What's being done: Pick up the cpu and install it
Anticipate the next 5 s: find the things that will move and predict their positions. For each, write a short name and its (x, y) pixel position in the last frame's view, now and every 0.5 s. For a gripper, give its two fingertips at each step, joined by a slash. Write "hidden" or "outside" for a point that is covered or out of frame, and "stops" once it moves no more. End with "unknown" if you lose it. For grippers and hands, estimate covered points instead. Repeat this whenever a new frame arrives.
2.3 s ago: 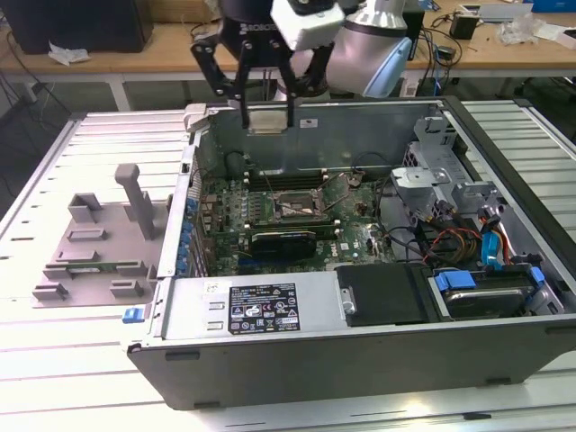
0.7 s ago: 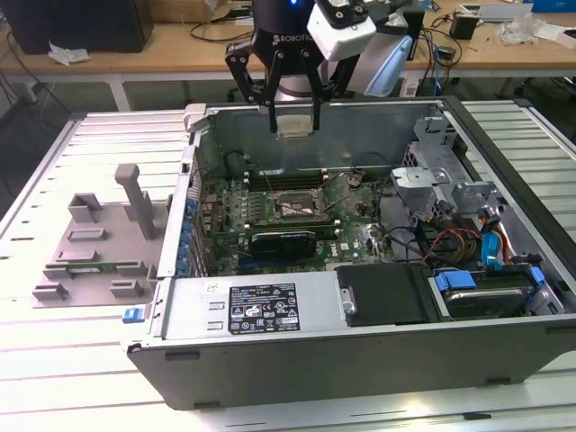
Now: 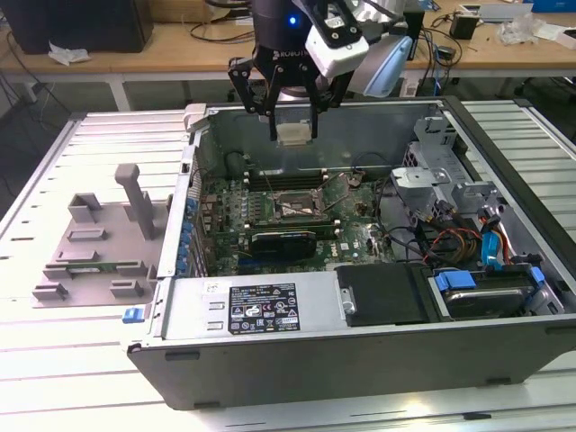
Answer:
silver square CPU: (293, 134) (293, 141) (293, 147) (293, 150) (292, 153) (296, 157) (300, 161) stops
gripper: (312, 136)/(277, 138) (311, 144)/(277, 145) (310, 150)/(278, 151) (309, 153)/(278, 154) (309, 155)/(278, 156) (310, 158)/(280, 160) (316, 163)/(286, 165) stops

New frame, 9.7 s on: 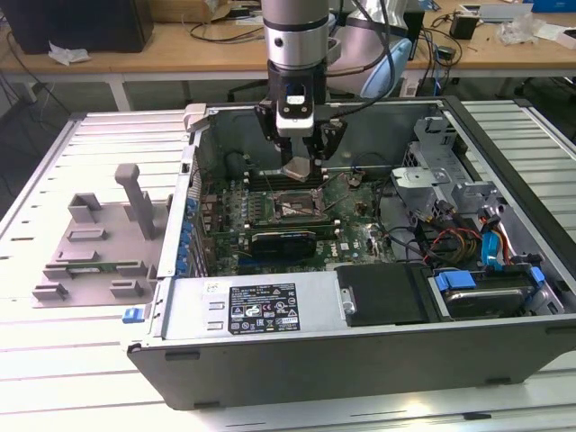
silver square CPU: (299, 169) (299, 170) (298, 170) (298, 171) (298, 171) (298, 173) (298, 175) (299, 177) (299, 178) (299, 180) (299, 183)
gripper: (313, 174)/(289, 165) (312, 176)/(291, 165) (311, 177)/(292, 165) (310, 179)/(293, 165) (309, 180)/(295, 165) (307, 181)/(296, 165) (304, 182)/(297, 165) (302, 184)/(299, 166) (302, 188)/(299, 171) (302, 192)/(299, 175) (302, 193)/(299, 176)

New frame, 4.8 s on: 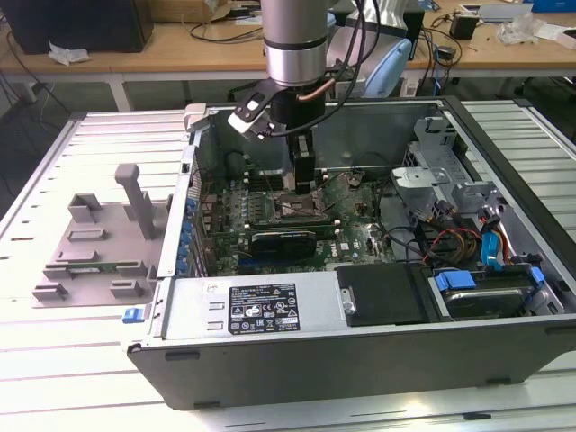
silver square CPU: (299, 182) (299, 186) (299, 189) (299, 192) (299, 193) (299, 195) (299, 197) (299, 199) stops
gripper: (302, 193)/(299, 175) (302, 196)/(299, 178) (302, 200)/(299, 183) (302, 203)/(298, 185) (301, 204)/(298, 187) (302, 206)/(299, 189) (301, 210)/(298, 193) (301, 211)/(298, 193) (299, 211)/(297, 194) stops

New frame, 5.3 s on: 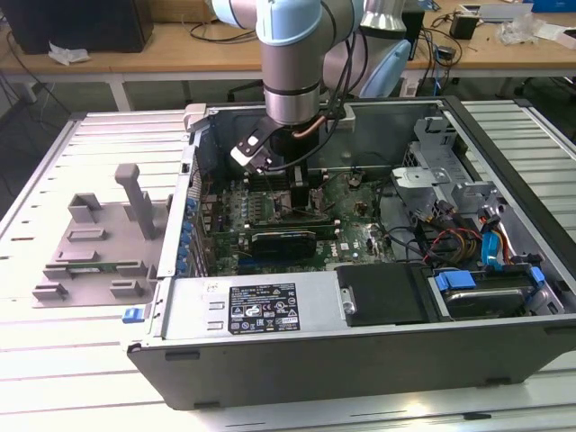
gripper: (298, 215)/(296, 197) (298, 215)/(296, 198) (298, 215)/(296, 198) (298, 216)/(296, 196) (299, 211)/(296, 191) (299, 206)/(296, 186) (298, 203)/(297, 194) stops

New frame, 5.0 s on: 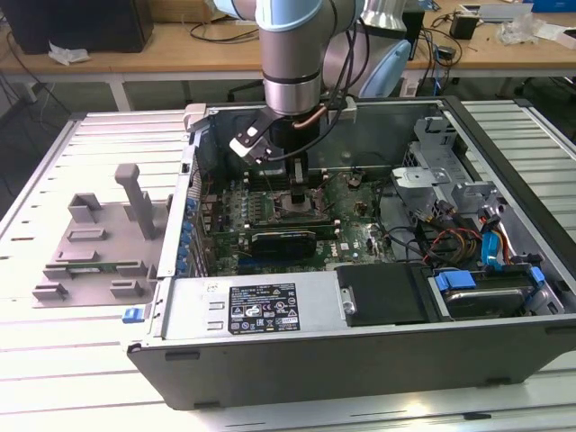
gripper: (298, 202)/(298, 202) (297, 203)/(297, 203) (298, 203)/(297, 203) (297, 205)/(297, 205) (297, 206)/(297, 205) (298, 203)/(297, 203) (298, 195)/(298, 195) (299, 178)/(299, 178) stops

